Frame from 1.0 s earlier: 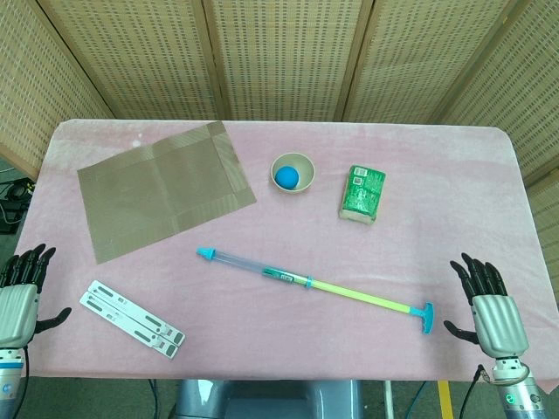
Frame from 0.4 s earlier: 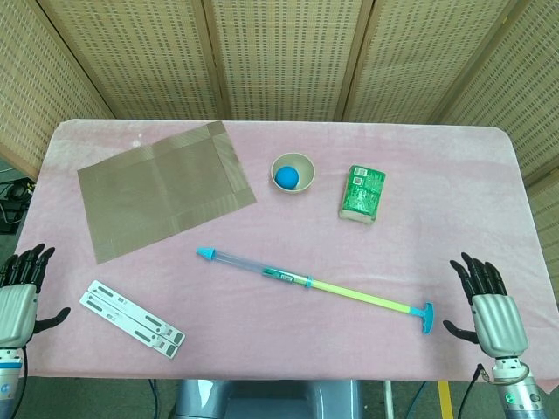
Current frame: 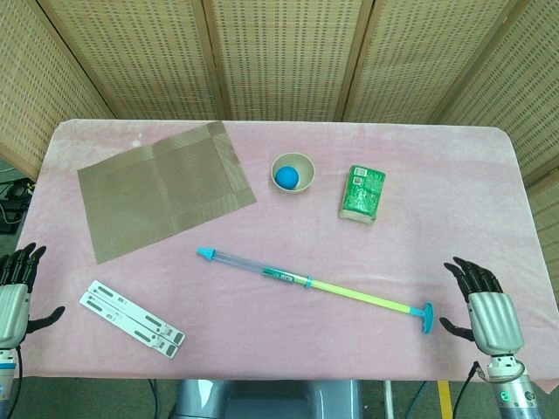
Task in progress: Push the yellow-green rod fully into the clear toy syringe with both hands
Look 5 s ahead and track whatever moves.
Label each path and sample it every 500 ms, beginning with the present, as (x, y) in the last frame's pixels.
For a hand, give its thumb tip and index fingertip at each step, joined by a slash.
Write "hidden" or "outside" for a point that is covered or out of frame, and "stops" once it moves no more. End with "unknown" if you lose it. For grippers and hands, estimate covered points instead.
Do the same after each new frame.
clear toy syringe with yellow-green rod: (314, 284) (314, 284) (314, 284) (314, 284) (316, 284) (316, 284) (304, 279) (299, 261) (295, 253) (293, 249) (289, 249)
left robot hand: (64, 307)/(45, 247) (63, 306)/(44, 246) (63, 306)/(44, 245) (65, 307)/(45, 246) (66, 307)/(46, 247) (66, 307)/(47, 247) (65, 307)/(46, 246) (66, 306)/(48, 245) (78, 273)/(66, 212) (101, 243)/(103, 194) (141, 232)/(146, 195)
right robot hand: (440, 319)/(445, 264) (425, 307)/(427, 284) (396, 313)/(398, 297) (404, 312)/(406, 300) (409, 314)/(411, 304) (409, 312)/(411, 303) (399, 303)/(401, 294) (395, 290)/(397, 280) (396, 277)/(397, 267) (394, 271)/(396, 261) (391, 271)/(393, 261)

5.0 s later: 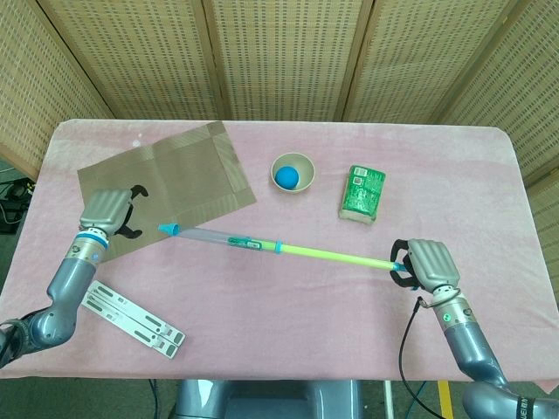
clear toy syringe with yellow-green rod: (289, 249) (293, 246) (291, 251) (291, 252) (289, 256) (286, 258) (283, 258) (289, 265) (294, 280) stops
left robot hand: (141, 232)/(146, 195) (168, 238)/(174, 210) (178, 242)/(183, 218) (183, 240)/(185, 225) (190, 243)/(193, 229) (203, 250)/(206, 235) (210, 252)/(213, 237) (208, 258)/(215, 233) (187, 273)/(204, 223) (159, 280)/(172, 221) (99, 295)/(96, 233)
right robot hand: (391, 271)/(393, 261) (397, 271)/(398, 260) (394, 275)/(395, 264) (390, 275)/(391, 265) (377, 279)/(378, 268) (359, 277)/(359, 267) (347, 276)/(347, 265) (349, 277)/(349, 266) (375, 297)/(366, 257) (405, 303)/(399, 246) (438, 308)/(440, 246)

